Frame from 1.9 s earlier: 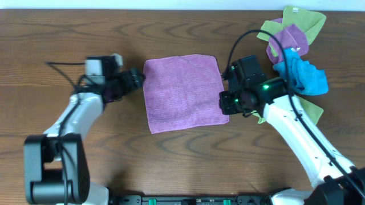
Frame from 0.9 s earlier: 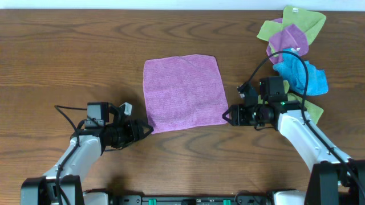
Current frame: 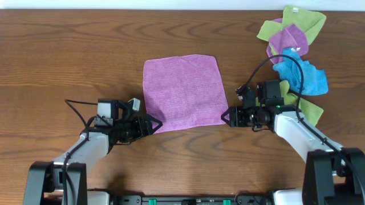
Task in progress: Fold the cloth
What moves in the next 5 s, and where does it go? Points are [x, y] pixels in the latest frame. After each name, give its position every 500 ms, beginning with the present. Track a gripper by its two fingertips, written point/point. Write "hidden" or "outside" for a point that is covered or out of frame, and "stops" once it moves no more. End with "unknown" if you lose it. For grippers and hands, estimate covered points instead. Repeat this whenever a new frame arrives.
purple cloth: [185, 93] [185, 93] [185, 93] [185, 91] [185, 85] [183, 81] [182, 78] [181, 75] [181, 72] stops
robot's left gripper: [149, 130]/[162, 124] [151, 130]/[162, 125] [157, 132]/[164, 129] [158, 132]/[159, 132] [158, 94]/[158, 94] [148, 90]/[148, 90] [139, 74]/[139, 74] [143, 50]/[144, 50] [146, 68]/[147, 68] [141, 78]/[148, 73] [144, 65]/[144, 65]
robot's right gripper: [222, 117]/[232, 117] [222, 117]/[232, 117] [225, 119]/[229, 119] [225, 119]/[225, 119] [225, 103]/[225, 103] [216, 93]/[216, 93] [214, 74]/[214, 74] [212, 56]/[212, 56] [214, 68]/[214, 68] [207, 67]/[221, 70] [216, 60]/[216, 60]

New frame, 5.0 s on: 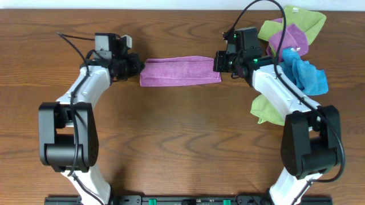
purple cloth: [181, 72] [181, 72] [181, 72] [182, 72] [187, 72] [192, 72] [195, 71] [193, 71] stops
robot's left gripper: [143, 65]/[144, 65] [147, 69]/[147, 69] [147, 72]/[148, 72] [147, 72]/[148, 72] [145, 61]/[145, 60] [136, 52]/[136, 51] [135, 54]/[135, 54] [133, 55]/[133, 55] [132, 67]/[153, 63] [155, 78]/[173, 73] [164, 77]/[179, 71]
robot's right gripper: [216, 60]/[216, 60] [217, 64]/[217, 64] [210, 62]/[230, 66] [201, 66]/[215, 71] [212, 74]/[212, 74] [221, 63]/[221, 63] [199, 69]/[199, 69] [163, 79]/[173, 76] [190, 57]/[190, 57] [207, 63]/[207, 63] [211, 68]/[211, 68]

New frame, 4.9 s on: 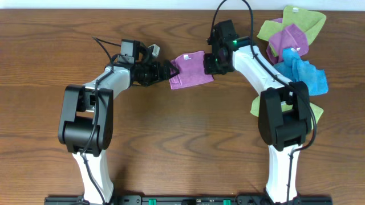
purple cloth: [191, 70] [189, 70] [152, 49] [109, 22] [100, 27] [92, 33] [84, 38] [79, 38] stops
robot's left gripper: [163, 77]/[179, 72] [167, 78]/[181, 71] [172, 77]/[172, 77] [103, 27]/[103, 27] [69, 37]/[69, 36] [89, 51]/[89, 50] [84, 42]/[84, 41] [81, 45]/[81, 44] [86, 57]/[84, 43] [66, 55]/[69, 39] [94, 58]/[110, 50]
robot's right gripper: [209, 69]/[209, 69] [207, 71]/[207, 71] [203, 74]/[203, 74] [213, 65]/[213, 65] [213, 65]/[213, 65] [213, 65]/[213, 65] [212, 66]/[212, 66] [212, 66]/[212, 66] [212, 66]/[212, 66] [210, 68]/[210, 68] [236, 54]/[236, 54]

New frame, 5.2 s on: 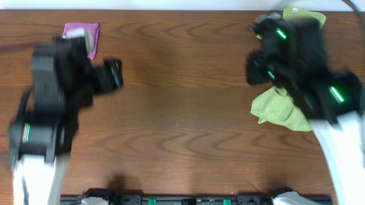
robot's left gripper: [93, 71]/[121, 67] [93, 129]/[125, 127] [93, 138]/[124, 136] [79, 128]/[113, 127] [99, 127]/[127, 129] stops
robot's right gripper: [252, 59]/[252, 59] [255, 132]/[290, 122] [256, 140]/[291, 129] [256, 141]/[291, 131] [256, 141]/[291, 131] [256, 141]/[291, 131] [256, 141]/[291, 131] [263, 134]/[299, 126] [255, 141]/[287, 137] [251, 147]/[280, 142] [249, 148]/[278, 143]

